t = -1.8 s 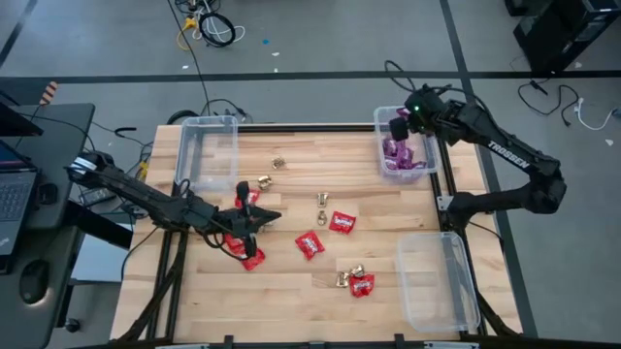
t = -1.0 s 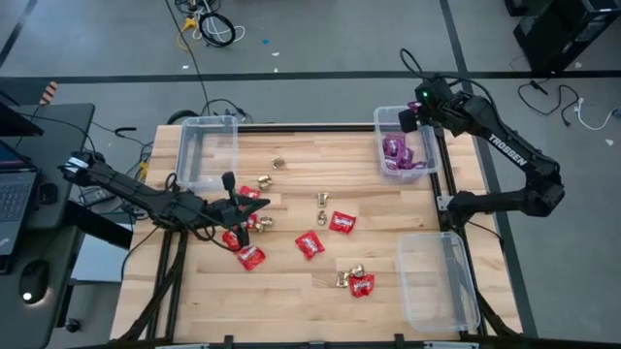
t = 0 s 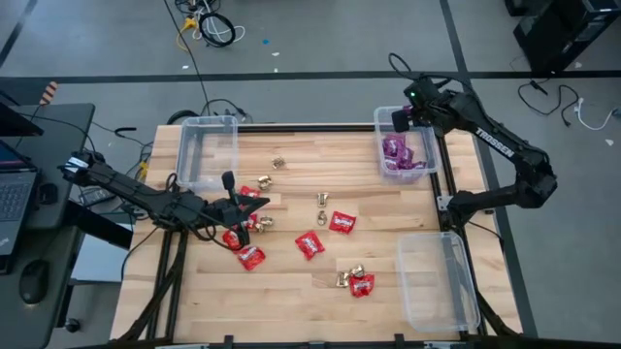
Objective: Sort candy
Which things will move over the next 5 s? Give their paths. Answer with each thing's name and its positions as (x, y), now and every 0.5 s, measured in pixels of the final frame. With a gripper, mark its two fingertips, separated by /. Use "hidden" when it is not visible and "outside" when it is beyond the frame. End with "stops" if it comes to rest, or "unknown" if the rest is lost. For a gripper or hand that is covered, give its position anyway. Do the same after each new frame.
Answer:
purple wrapped candy: (410, 113) (405, 125) (402, 133) (402, 135) stops
robot's left gripper: (269, 199)/(269, 200) (269, 200)/(269, 200) (269, 201)/(269, 201) (269, 201)/(269, 201) (269, 203)/(269, 203) (266, 219)/(266, 219) stops
robot's right gripper: (416, 115)/(417, 115) (410, 121)/(411, 121) (406, 123)/(408, 123) (405, 123)/(409, 122) (400, 123)/(405, 120) (370, 161)/(373, 157) (349, 205)/(350, 199) (345, 220)/(346, 214) (348, 232)/(347, 226) stops

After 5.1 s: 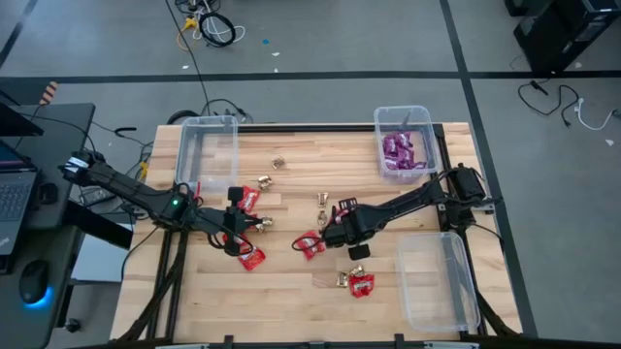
red candy packet: (342, 222) (342, 221) (339, 222) (333, 224) hidden hidden hidden hidden (307, 227) stops
robot's left gripper: (262, 221)/(262, 221) (262, 221)/(262, 221) (266, 222)/(266, 222) (282, 230)/(281, 232) (292, 236)/(290, 242) (293, 235)/(292, 242) (294, 228)/(293, 235) (292, 231)/(292, 232) (289, 228)/(289, 229) (285, 231)/(284, 232) (286, 235)/(286, 237)
robot's right gripper: (350, 231)/(348, 225) (348, 230)/(347, 228) (348, 231)/(348, 231) (334, 236)/(334, 236) (312, 240)/(312, 240) (299, 234)/(299, 234) (294, 234)/(294, 234) (296, 231)/(296, 231) (310, 229)/(310, 229) (318, 255)/(317, 252) (313, 257)/(312, 245)

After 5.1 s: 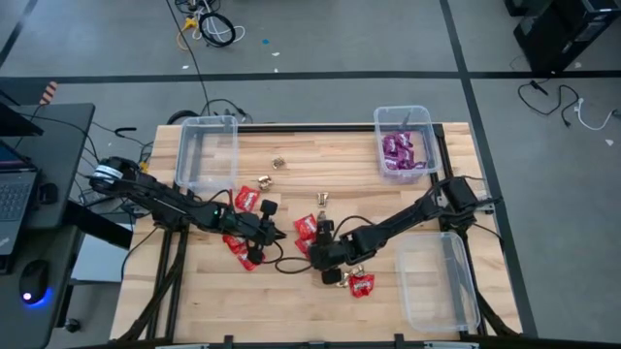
red candy packet: (310, 244) (310, 243) (308, 241) (306, 239) (301, 239) (294, 240) (291, 240) (287, 227) (269, 191) (245, 159) (225, 139)
robot's left gripper: (287, 235)/(286, 236) (287, 234)/(287, 236) (290, 232)/(290, 233) (290, 225)/(290, 226) (286, 239)/(282, 248) (287, 239)/(282, 250) (287, 239)/(285, 243) (285, 231)/(285, 231) (263, 177)/(263, 177) (233, 147)/(233, 147) (222, 144)/(222, 144)
robot's right gripper: (314, 257)/(313, 245) (314, 255)/(313, 246) (313, 251)/(313, 250) (310, 244)/(310, 244) (297, 252)/(297, 252) (293, 247)/(293, 247) (290, 246)/(290, 246) (303, 246)/(305, 240) (317, 220)/(322, 213) (316, 208)/(320, 201) (314, 203)/(317, 195)

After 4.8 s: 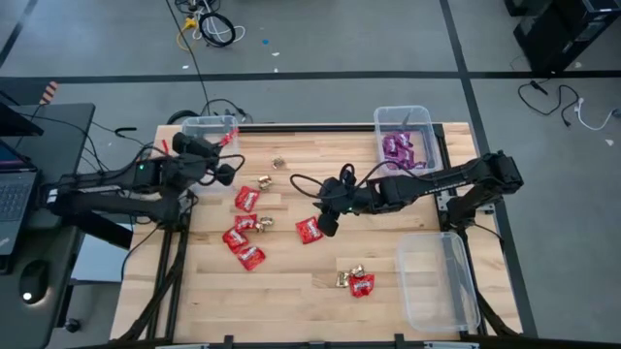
red candy packet: (309, 230) (309, 230) (309, 230) (309, 230) (309, 230) (309, 230) (309, 230) (309, 230) (309, 230) (307, 230) (297, 237)
red candy packet: (228, 138) (219, 143) (210, 147) (213, 155) (214, 159) (215, 164) (216, 169) (216, 169) (216, 169) hidden hidden
robot's left gripper: (223, 143)/(223, 143) (212, 141)/(212, 141) (202, 149)/(202, 149) (208, 160)/(208, 160) (208, 161)/(208, 161) (207, 161)/(209, 162) (214, 152)/(216, 153) (236, 149)/(237, 151) (248, 162)/(248, 164) (251, 166)/(252, 168) (256, 187)/(256, 189)
robot's right gripper: (314, 203)/(318, 196) (313, 203)/(317, 196) (313, 206)/(316, 199) (311, 205)/(314, 198) (310, 205)/(314, 198) (310, 205)/(314, 198) (310, 206)/(313, 198) (312, 230)/(312, 222) (314, 238)/(315, 229) (317, 237)/(317, 232) (312, 239)/(312, 239)

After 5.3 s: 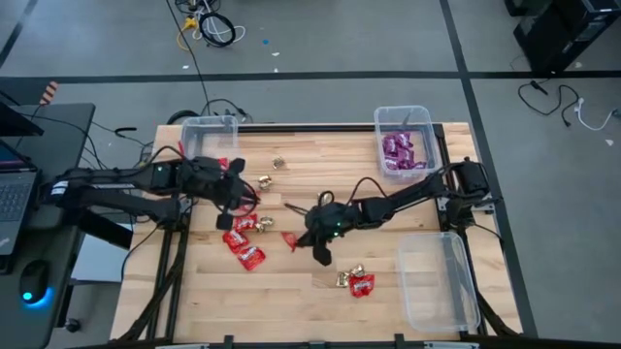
red candy packet: (290, 240) (287, 235) (290, 232) (290, 231) (289, 230) (288, 229) (288, 229) (286, 225) (277, 208) (260, 178) (234, 143)
robot's left gripper: (260, 200)/(260, 202) (268, 216)/(267, 219) (275, 221)/(274, 223) (277, 220)/(276, 224) (282, 218)/(278, 227) (284, 219)/(280, 228) (283, 221)/(281, 227) (280, 224)/(279, 225) (273, 216)/(272, 217) (253, 179)/(253, 180) (220, 144)/(220, 144)
robot's right gripper: (296, 244)/(296, 244) (291, 238)/(291, 238) (293, 235)/(293, 235) (292, 235)/(292, 235) (292, 235)/(292, 235) (292, 231)/(292, 231) (292, 231)/(292, 230) (292, 232)/(292, 230) (295, 238)/(295, 234) (295, 237)/(294, 233) (293, 234)/(292, 229)

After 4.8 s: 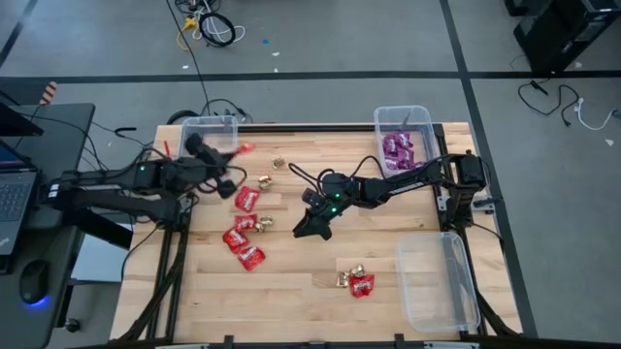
red candy packet: (243, 149) (222, 134) (210, 139) (206, 141) (211, 148) (216, 156) (218, 161) stops
robot's left gripper: (234, 154)/(234, 154) (212, 142)/(213, 142) (200, 145)/(201, 145) (202, 148)/(202, 148) (203, 154)/(204, 155) (208, 162)/(208, 162) (213, 166)/(213, 166) stops

